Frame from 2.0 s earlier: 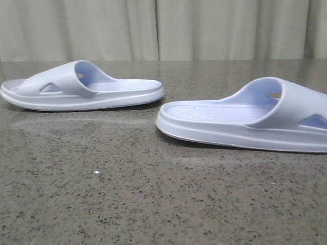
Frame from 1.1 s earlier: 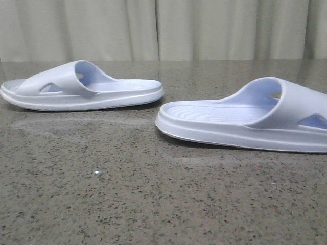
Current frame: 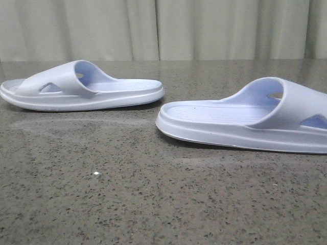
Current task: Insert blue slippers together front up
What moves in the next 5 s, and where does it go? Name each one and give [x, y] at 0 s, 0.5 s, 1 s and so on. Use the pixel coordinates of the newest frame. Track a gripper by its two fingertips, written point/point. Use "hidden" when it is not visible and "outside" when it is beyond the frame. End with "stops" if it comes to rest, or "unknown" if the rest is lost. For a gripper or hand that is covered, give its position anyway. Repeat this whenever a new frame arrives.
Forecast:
light blue slipper: [82, 89] [82, 89] [82, 89] [82, 89] [82, 89] [82, 89] [82, 89] [82, 89] [68, 67] [67, 31] [78, 31]
light blue slipper: [258, 120] [258, 120] [258, 120] [257, 120] [254, 120] [251, 119] [251, 119] [251, 119] [250, 89] [229, 10] [208, 13]

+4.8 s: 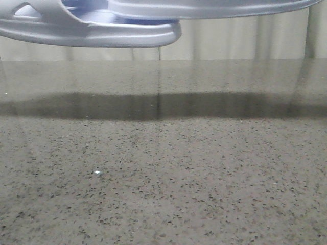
light blue slipper: [74, 21] [83, 45] [91, 54] [99, 52] [104, 56] [101, 87] [99, 99] stops
light blue slipper: [217, 0] [193, 33] [185, 46] [186, 45] [183, 48] [164, 65] [157, 72] [159, 74] stops
left gripper: outside outside outside outside [42, 15]/[25, 28] [37, 47]/[20, 62] outside outside outside outside outside
right gripper: outside [245, 40]/[258, 52] [243, 34]/[254, 47] [240, 24]/[248, 39] [242, 14]/[249, 30] [269, 4]/[276, 17] [279, 0]/[286, 9] [277, 0]/[283, 4] outside outside outside

